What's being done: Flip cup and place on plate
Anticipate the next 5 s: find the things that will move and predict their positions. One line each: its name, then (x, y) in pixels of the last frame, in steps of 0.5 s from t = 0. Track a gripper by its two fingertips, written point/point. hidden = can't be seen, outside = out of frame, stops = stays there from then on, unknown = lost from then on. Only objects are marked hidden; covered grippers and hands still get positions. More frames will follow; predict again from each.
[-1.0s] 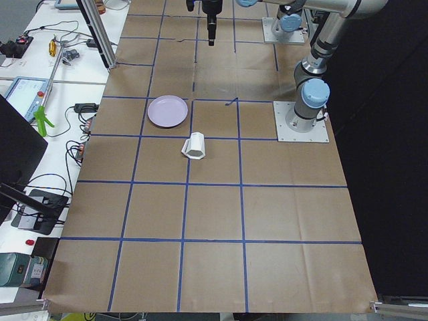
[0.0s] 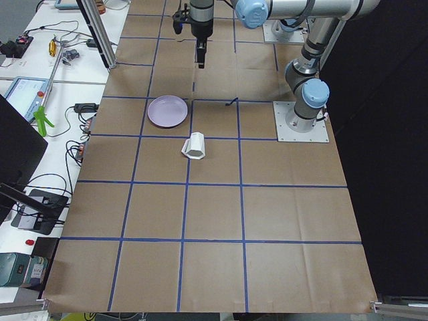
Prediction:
white faceted cup: (195, 146) (195, 146) (195, 146) (195, 146) (195, 146) (195, 146) (195, 146) (194, 146) (188, 143) (187, 126) (189, 107)
black robot gripper: (201, 68)/(201, 62) (199, 124)/(200, 115) (196, 138)/(197, 129) (193, 151)/(193, 141) (193, 155)/(194, 143) (197, 150)/(197, 139) (198, 148)/(199, 135) (197, 145)/(199, 134) (193, 142)/(194, 139) (193, 123)/(193, 120) (194, 102)/(195, 99)

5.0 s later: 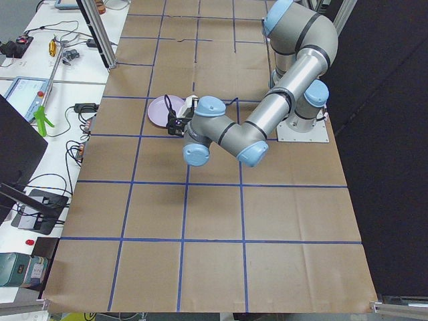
white faceted cup: (189, 107) (184, 98) (179, 93) (173, 97) (167, 100) (168, 103) stops
black robot gripper: (195, 102)/(195, 99) (188, 93)/(188, 90) (181, 87)/(182, 84) (177, 90)/(177, 88) (172, 94)/(172, 91) (172, 97)/(169, 94) (171, 101)/(167, 96) (170, 95)/(166, 89) (170, 85)/(167, 80) (187, 66)/(185, 61) (204, 47)/(203, 42)

